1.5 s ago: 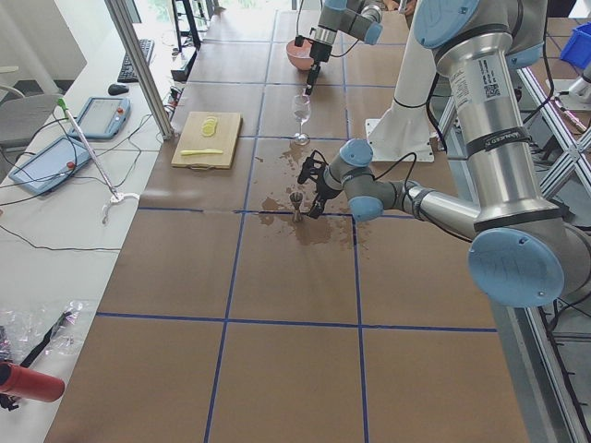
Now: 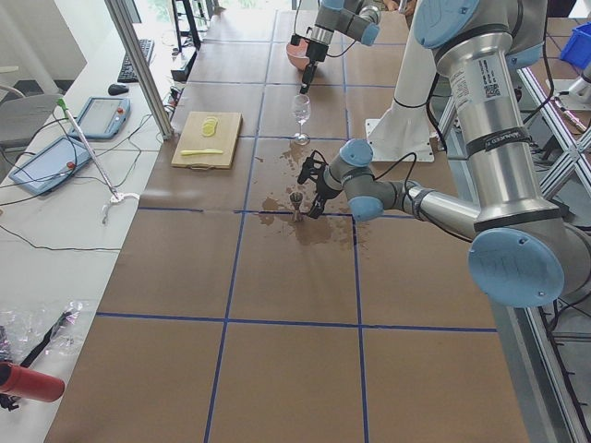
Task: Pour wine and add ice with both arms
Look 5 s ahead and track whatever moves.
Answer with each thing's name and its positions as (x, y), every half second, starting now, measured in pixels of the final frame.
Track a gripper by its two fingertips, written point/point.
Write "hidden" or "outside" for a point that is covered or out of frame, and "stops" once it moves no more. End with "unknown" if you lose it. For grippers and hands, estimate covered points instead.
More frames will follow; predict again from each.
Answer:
robot's left gripper: (310, 216)/(317, 195) (307, 217)/(316, 197) (296, 222)/(310, 202) (285, 262)/(304, 239) (276, 304)/(295, 278) (272, 321)/(285, 288) (278, 335)/(286, 299) (282, 335)/(286, 299) (279, 325)/(285, 292) stops
robot's right gripper: (303, 96)/(305, 94) (296, 88)/(300, 85) (282, 69)/(286, 62) (283, 51)/(282, 40) (289, 25)/(285, 14) (294, 9)/(290, 1) (293, 8)/(290, 0) (292, 6)/outside (292, 5)/outside (293, 4)/outside (295, 6)/(295, 0)

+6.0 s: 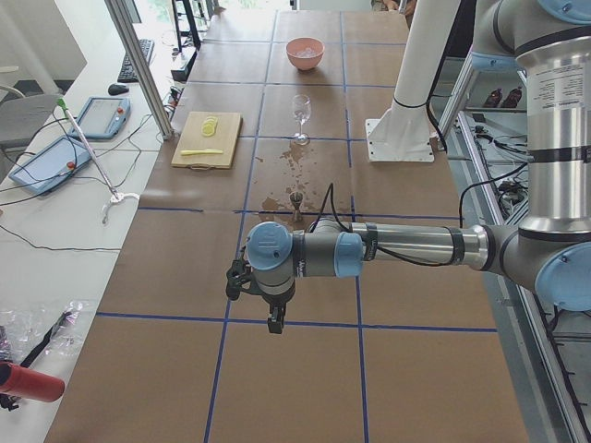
robot's left gripper: (279, 325)/(285, 291) (279, 325)/(285, 291) (279, 324)/(284, 291) (278, 324)/(283, 290) (273, 320)/(279, 287) (272, 320)/(278, 286) (263, 317)/(271, 284) (251, 312)/(260, 279) (247, 310)/(256, 278) stops

